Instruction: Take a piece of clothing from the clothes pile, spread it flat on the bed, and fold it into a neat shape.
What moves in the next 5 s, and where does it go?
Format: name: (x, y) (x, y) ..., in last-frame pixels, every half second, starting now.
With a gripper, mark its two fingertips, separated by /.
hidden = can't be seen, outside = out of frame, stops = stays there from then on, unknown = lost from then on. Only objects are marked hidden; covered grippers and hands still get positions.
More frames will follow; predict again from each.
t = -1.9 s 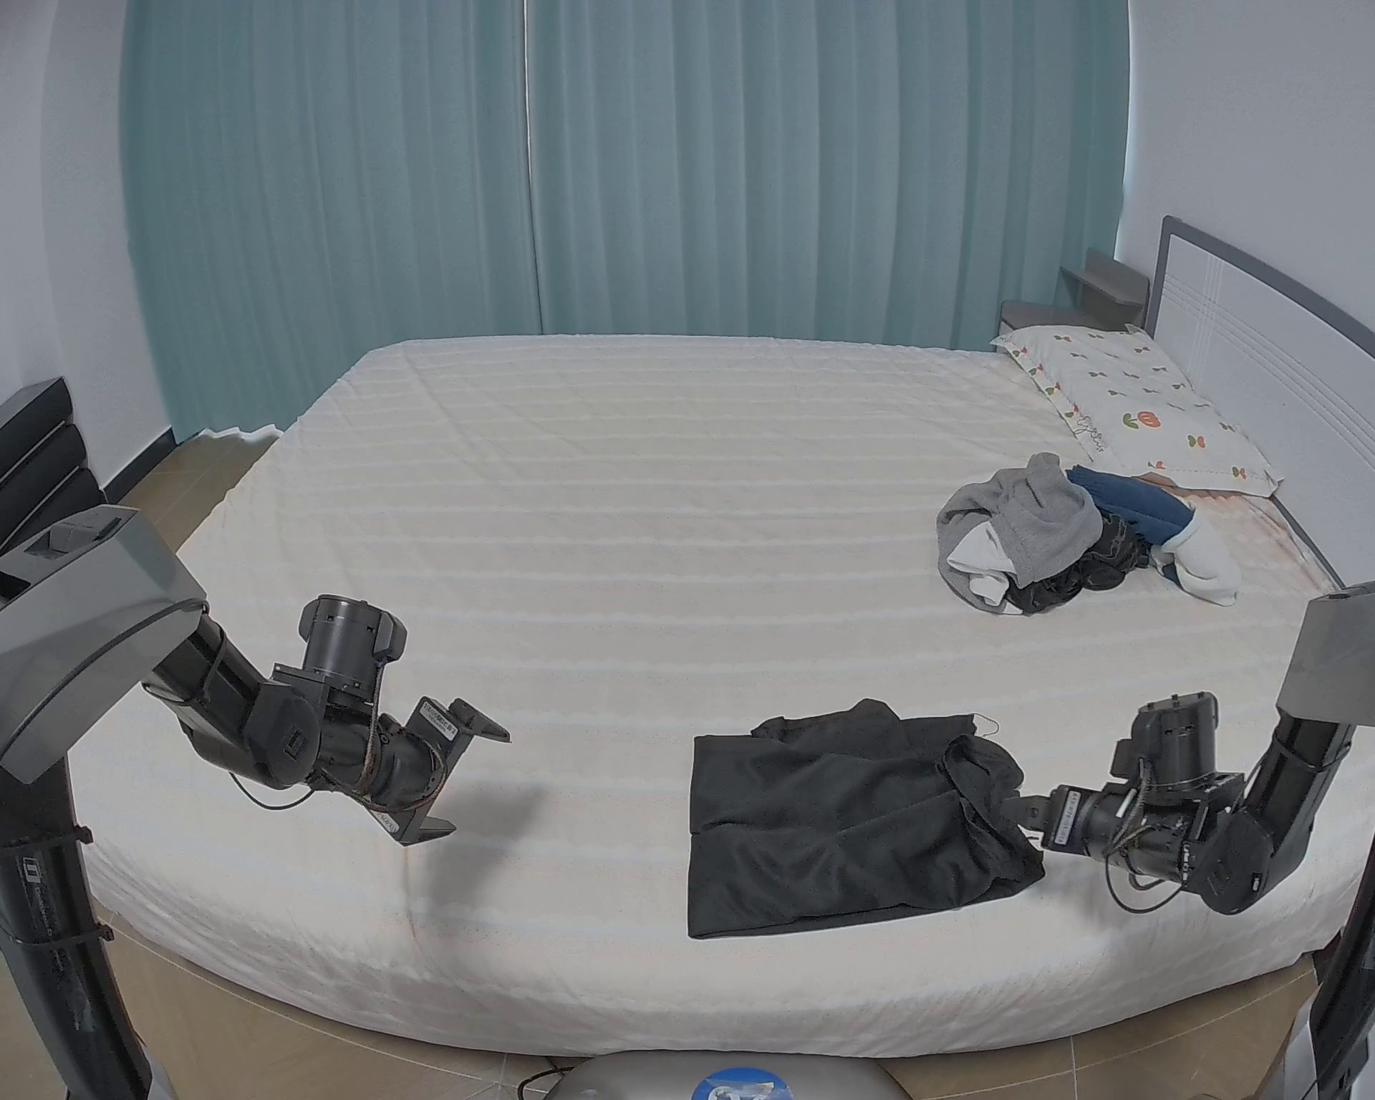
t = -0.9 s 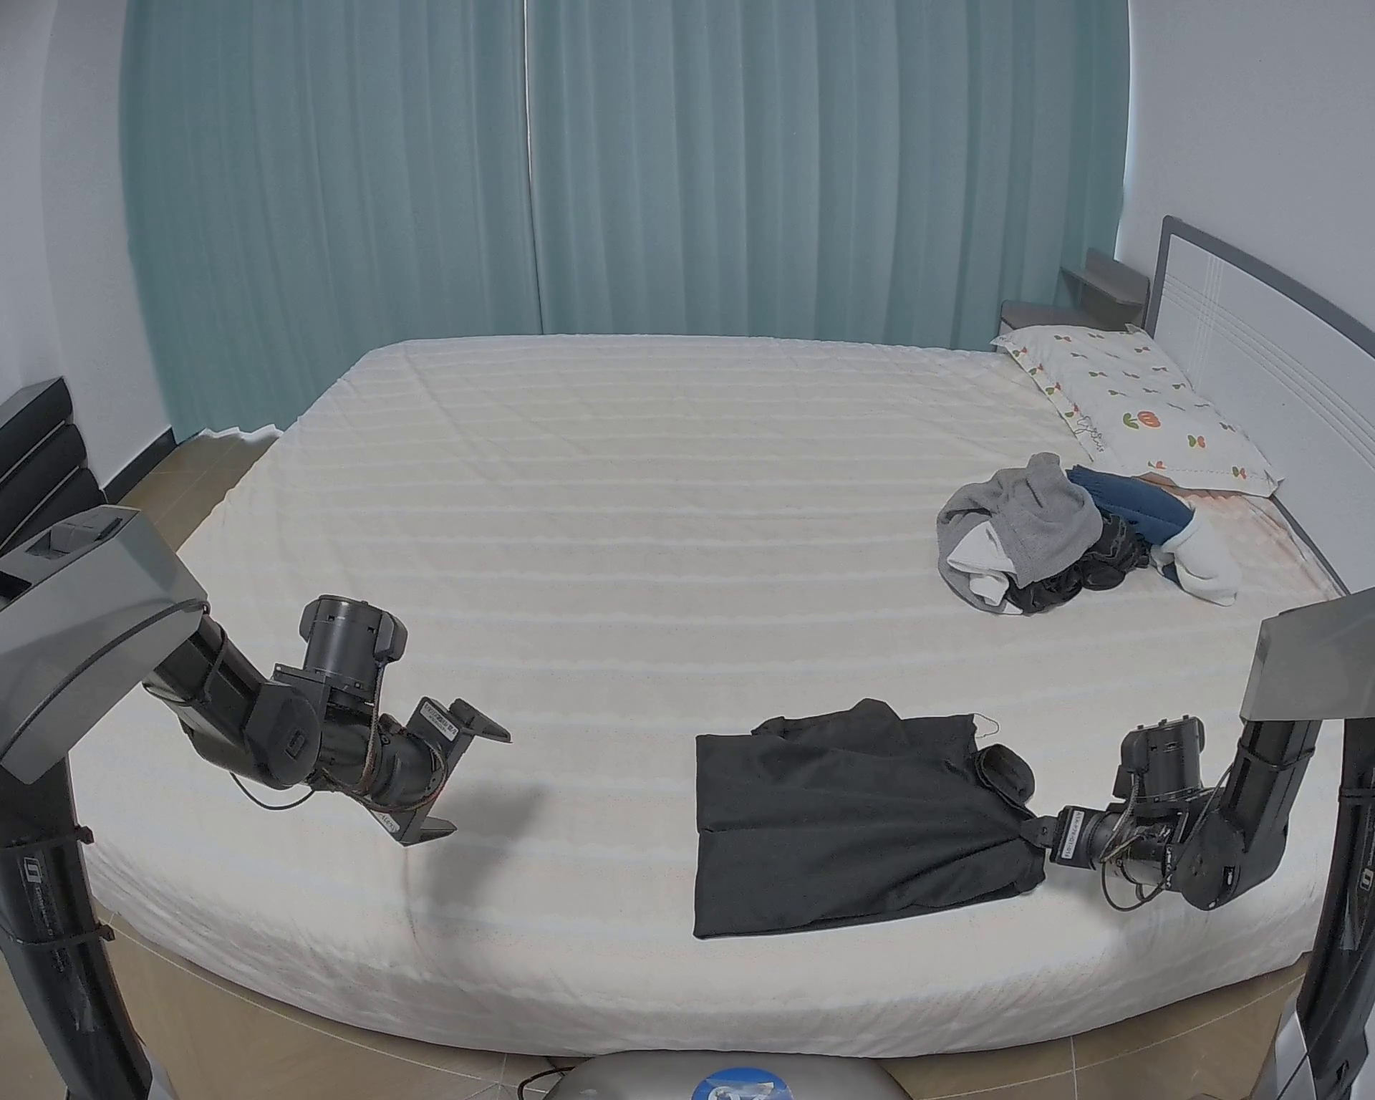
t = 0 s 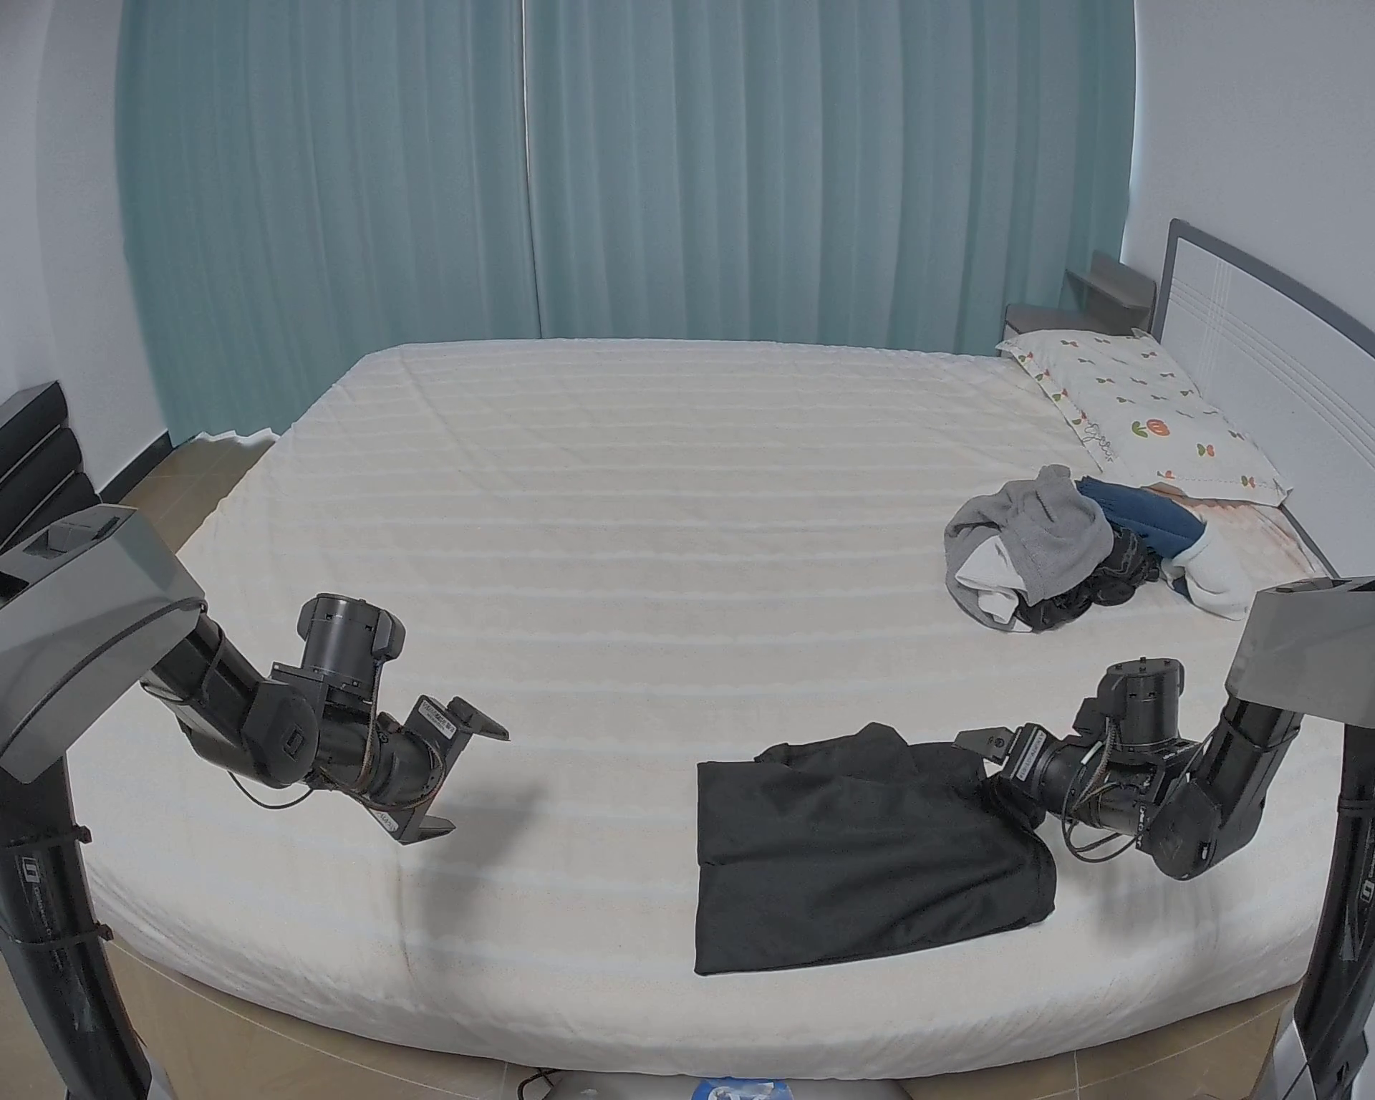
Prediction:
robot's right gripper: (966, 729)/(1026, 771) (965, 742)/(1026, 791) (967, 766)/(1030, 814) (1003, 763)/(1016, 776) (1043, 743)/(1045, 747) (1038, 724)/(1056, 751) (1009, 778)/(1058, 818) (1011, 827)/(1058, 854) (1016, 847)/(1047, 863) (1061, 867)/(1064, 868) (1058, 864)/(1080, 871)

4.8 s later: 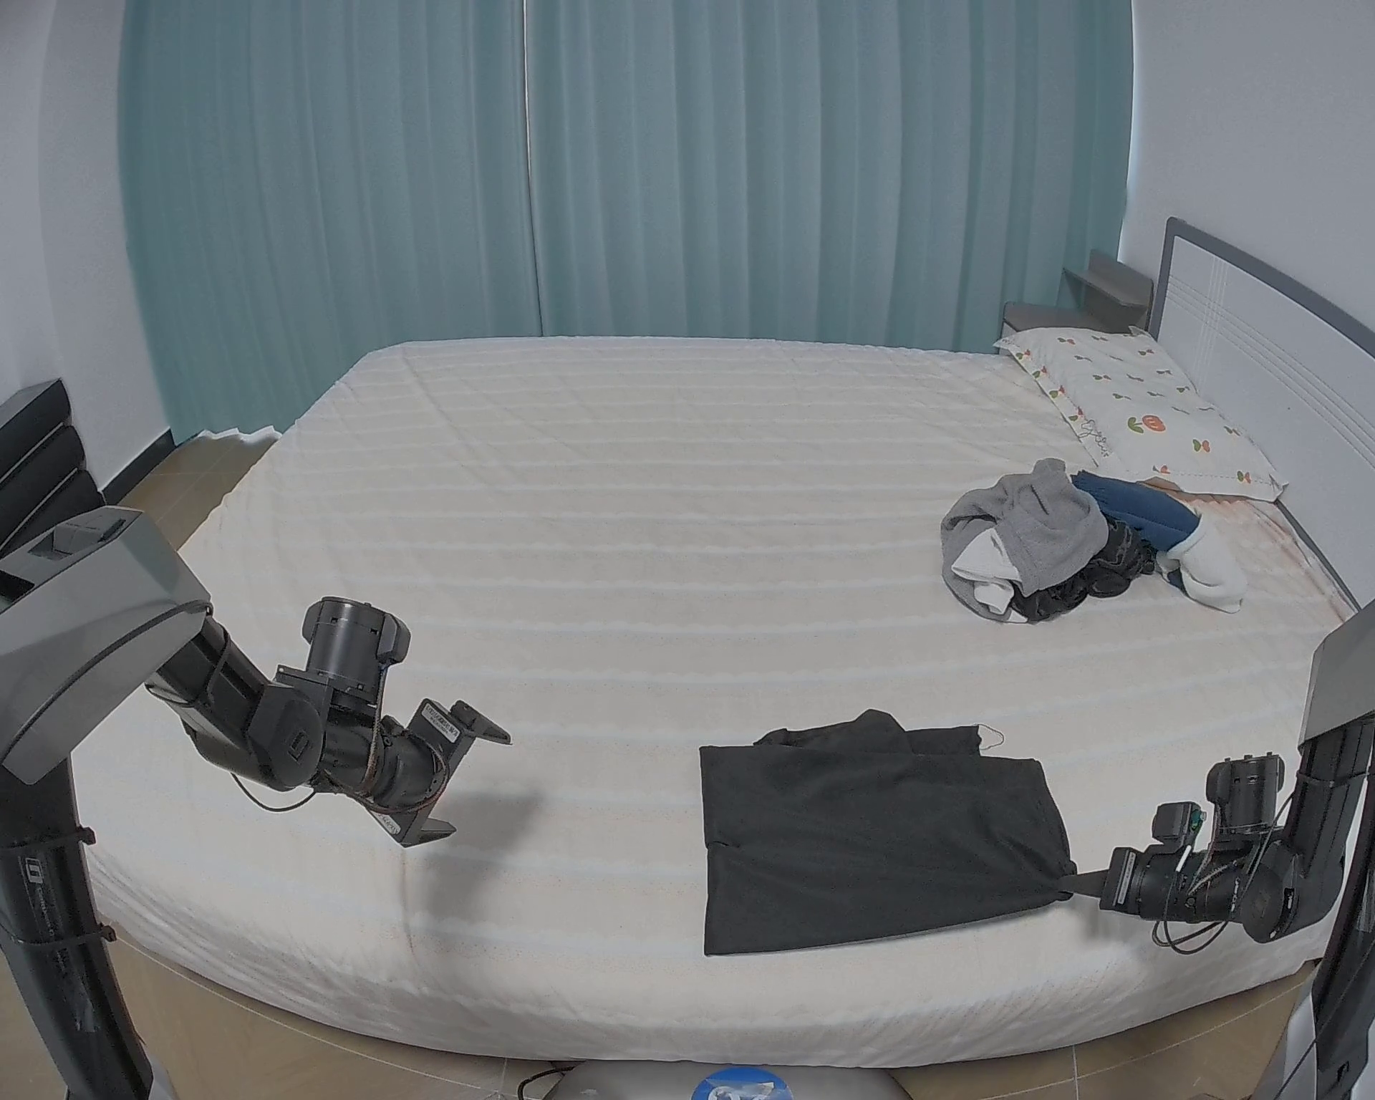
robot's left gripper: (454, 824)/(507, 739) (454, 824)/(507, 739) (455, 824)/(507, 739) (454, 824)/(507, 739) (455, 824)/(507, 739) (455, 824)/(508, 739) (456, 825)/(508, 740) (455, 825)/(508, 740) (456, 824)/(508, 739) (457, 818)/(509, 733) (481, 838)/(537, 753)
robot's right gripper: (1065, 874)/(1068, 875) (1053, 787)/(1096, 820) (1000, 743)/(1048, 783) (1012, 743)/(1015, 746) (1025, 707)/(1027, 710) (1010, 680)/(1045, 729) (1028, 771)/(1075, 811) (1057, 852)/(1069, 859) (1067, 863)/(1074, 866) (1062, 775)/(1092, 832) (1085, 733)/(1097, 803)

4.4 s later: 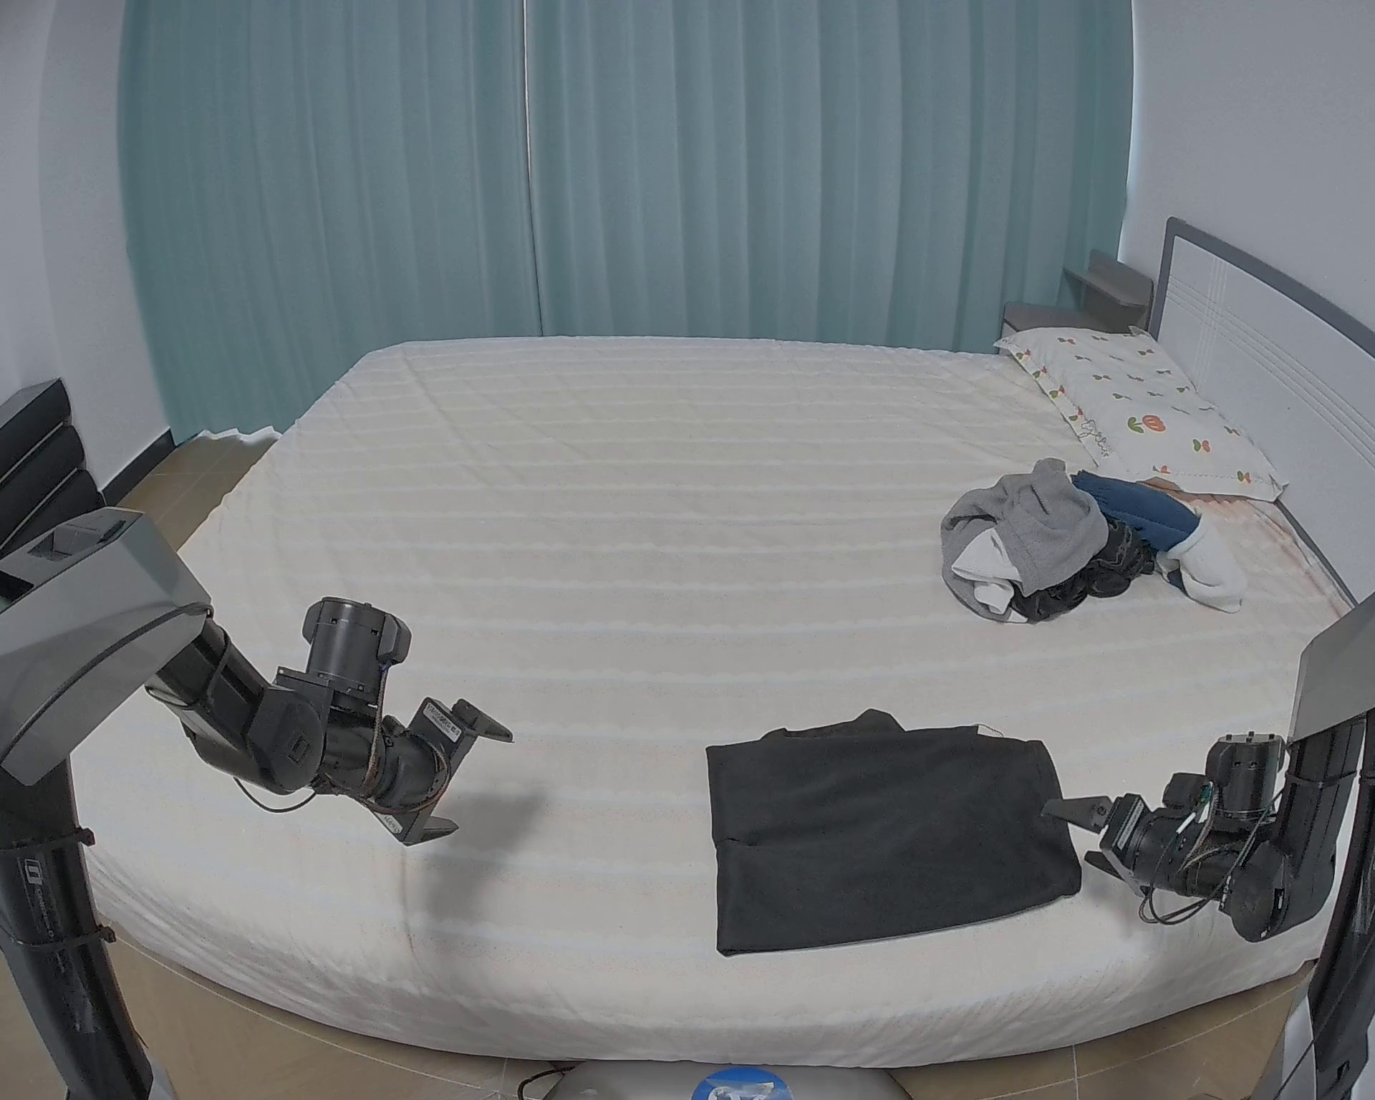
black garment: (885, 834) (882, 813) (877, 797) (855, 796) (776, 802) (708, 807) stops
robot's left gripper: (457, 822)/(509, 737) (480, 837)/(536, 752) (486, 831)/(542, 746) (500, 829)/(558, 744) (504, 823)/(562, 738) (488, 821)/(549, 742) (492, 803)/(568, 755) (509, 818)/(588, 782) (527, 810)/(588, 780) (546, 796)/(551, 793) (543, 796)/(548, 793)
robot's right gripper: (1052, 801)/(1092, 848) (1085, 733)/(1097, 802) stops

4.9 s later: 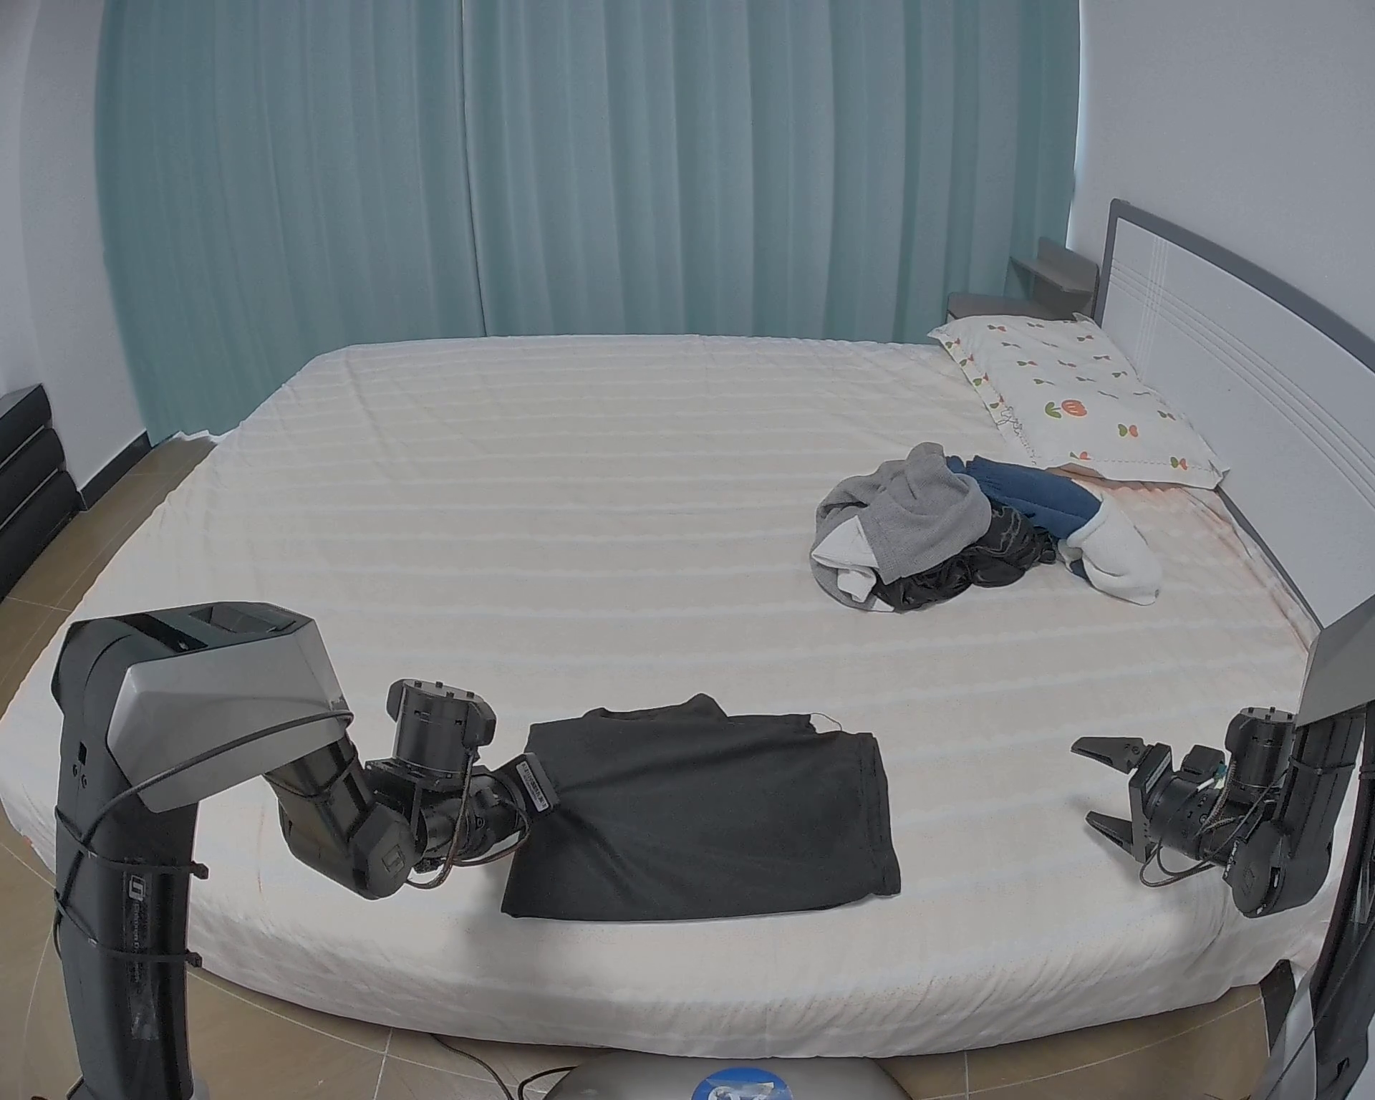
robot's left gripper: (543, 794)/(548, 791) (531, 792)/(536, 789) (524, 792)/(529, 789) (516, 790)/(521, 787) (510, 788)/(515, 786) (508, 795)/(514, 792) (463, 810)/(533, 760) (361, 726)/(430, 666) (206, 654)/(288, 617) (63, 744)/(151, 768) outside/(82, 899)
robot's right gripper: (1081, 738)/(1093, 807) (1080, 738)/(1093, 807) (1081, 739)/(1093, 809) (1081, 740)/(1093, 809) (1081, 740)/(1093, 809) (1081, 741)/(1093, 810) (1082, 740)/(1095, 809) (1102, 708)/(1134, 759) (1204, 657)/(1247, 683) (1265, 792)/(1317, 768) (1285, 928)/(1363, 861)

